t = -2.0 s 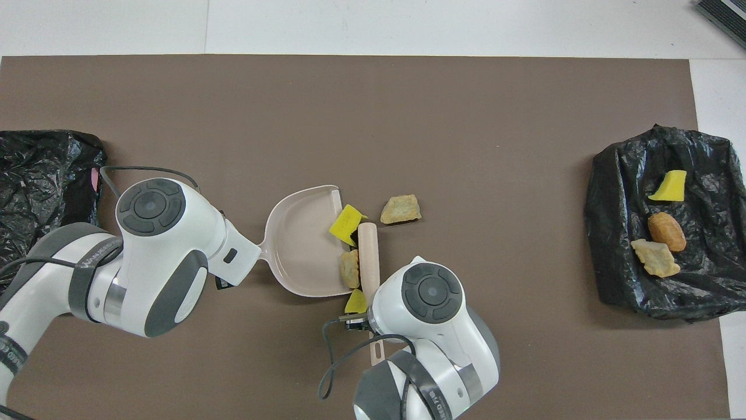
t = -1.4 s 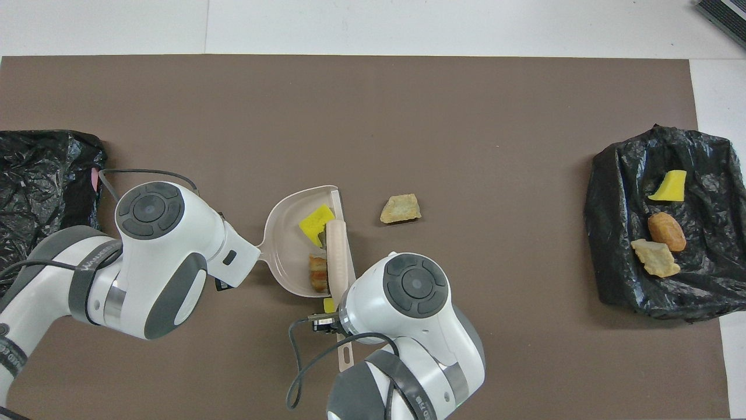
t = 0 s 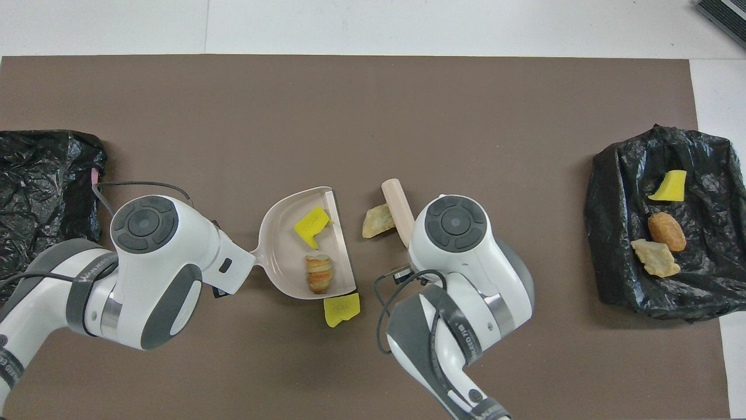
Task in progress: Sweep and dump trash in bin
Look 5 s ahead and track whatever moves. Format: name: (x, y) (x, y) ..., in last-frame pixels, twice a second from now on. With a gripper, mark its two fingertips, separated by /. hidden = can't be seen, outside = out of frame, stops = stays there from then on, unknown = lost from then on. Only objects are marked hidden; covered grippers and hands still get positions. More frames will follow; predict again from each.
beige dustpan: (291, 246) (288, 245) (284, 236) (265, 212) (261, 208) (261, 226) (276, 245) stops
beige hand brush: (411, 243) (349, 274) (361, 297) (351, 348) (378, 325) (433, 276) (477, 250) (506, 233) (496, 220) (545, 215) (504, 235)
yellow-green sponge piece: (311, 225) (293, 213) (284, 204) (257, 178) (253, 174) (261, 193) (277, 212) stops
yellow sponge piece: (342, 309) (342, 309) (342, 309) (344, 306) (362, 297) (414, 250) (456, 225) (491, 210) (491, 210) (491, 210) (476, 210)
small striped croissant: (318, 273) (305, 276) (303, 266) (285, 239) (281, 235) (275, 257) (291, 275) (297, 272) stops
pale bread chunk: (380, 220) (304, 246) (300, 236) (280, 208) (276, 204) (275, 225) (291, 244) stops
robot's left gripper: (230, 269)/(227, 255) (228, 270)/(225, 256) (227, 269)/(222, 256) (203, 247)/(196, 234) (201, 245)/(194, 232) (192, 254)/(188, 239) (211, 271)/(207, 257) (219, 272)/(214, 258) stops
robot's right gripper: (432, 269)/(420, 274) (368, 303)/(356, 308) (390, 330)/(378, 337) (378, 378)/(368, 388) (403, 352)/(392, 360) (452, 303)/(441, 307) (496, 281)/(483, 284) (523, 264)/(511, 266) (514, 256)/(501, 258) (561, 244)/(548, 246) (522, 261)/(510, 263)

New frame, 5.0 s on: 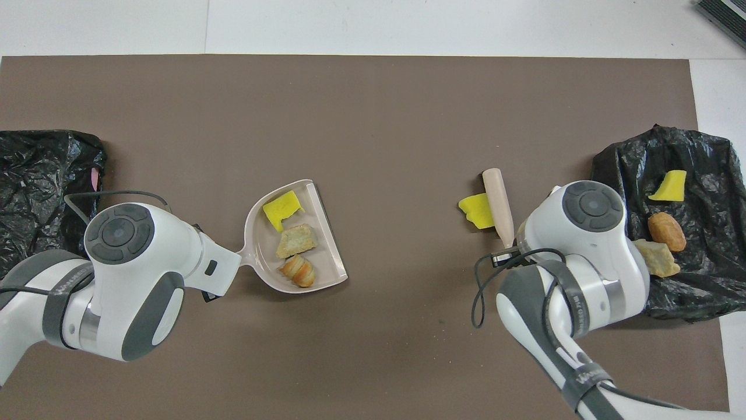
beige dustpan: (281, 243) (281, 243) (281, 243) (281, 243) (281, 243) (250, 224) (190, 208) (96, 212) (17, 220) (2, 219) hidden
beige hand brush: (505, 234) (430, 259) (354, 271) (346, 275) (389, 273) (387, 293) (374, 325) (371, 336) stops
yellow-green sponge piece: (282, 210) (281, 210) (280, 210) (277, 217) (277, 217) (244, 198) (181, 181) (88, 188) hidden hidden hidden
yellow sponge piece: (477, 210) (401, 235) (328, 253) (315, 253) (322, 254) (294, 233) (240, 212) (152, 211) (54, 211) hidden (1, 220)
small striped croissant: (297, 272) (297, 272) (297, 272) (295, 272) (295, 272) (268, 253) (215, 236) (131, 239) (33, 243) hidden hidden
pale bread chunk: (296, 240) (296, 240) (293, 240) (280, 244) (278, 244) (247, 226) (189, 211) (98, 217) (11, 218) hidden hidden
robot's left gripper: (219, 272)/(214, 258) (219, 272)/(214, 259) (219, 272)/(214, 259) (219, 273)/(214, 259) (219, 273)/(214, 259) (200, 258)/(193, 244) (125, 256)/(116, 242) (30, 270)/(18, 258) outside outside outside
robot's right gripper: (523, 261)/(511, 263) (444, 289)/(432, 291) (370, 302)/(358, 304) (357, 307)/(345, 309) (407, 305)/(394, 308) (414, 317)/(401, 318) (384, 361)/(371, 362) (388, 366)/(368, 368) (424, 336)/(373, 341) (491, 279)/(437, 292) (590, 227)/(535, 247)

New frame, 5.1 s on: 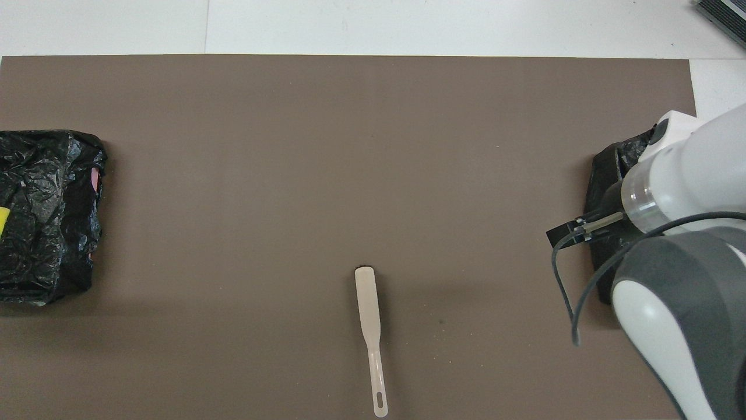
beige dustpan: hidden hidden hidden (2, 184) (14, 154) (79, 154) (198, 145) (281, 144) (326, 151) (354, 159) (364, 167)
robot's left gripper: outside outside outside outside outside (27, 223)/(6, 217) (180, 214)/(162, 210) (293, 214)/(278, 212) (331, 212)/(316, 211) (349, 222)/(334, 220) (371, 226)/(357, 226)
robot's right gripper: (614, 219)/(558, 238) (689, 205)/(628, 213) (714, 206)/(653, 208) (711, 206)/(649, 208) (707, 203)/(645, 204) (707, 196)/(642, 191) stops

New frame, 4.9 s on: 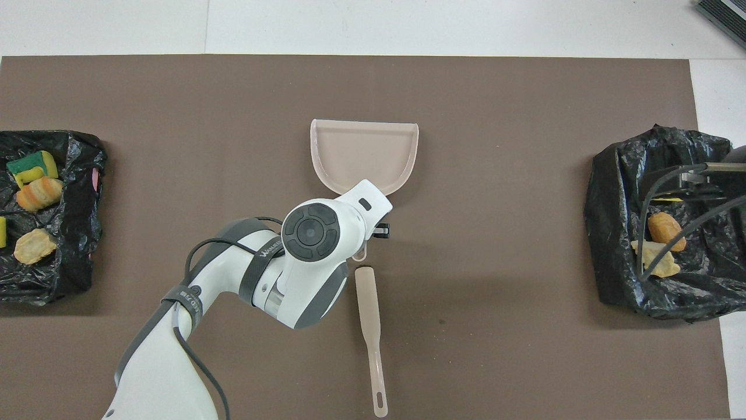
robot's left gripper: (367, 227)/(353, 227) (371, 225)/(357, 225) (374, 220)/(332, 224) (327, 190)/(282, 200) (258, 189)/(208, 198) (187, 202)/(134, 210) (87, 214)/(33, 226) outside outside outside (8, 214)/outside

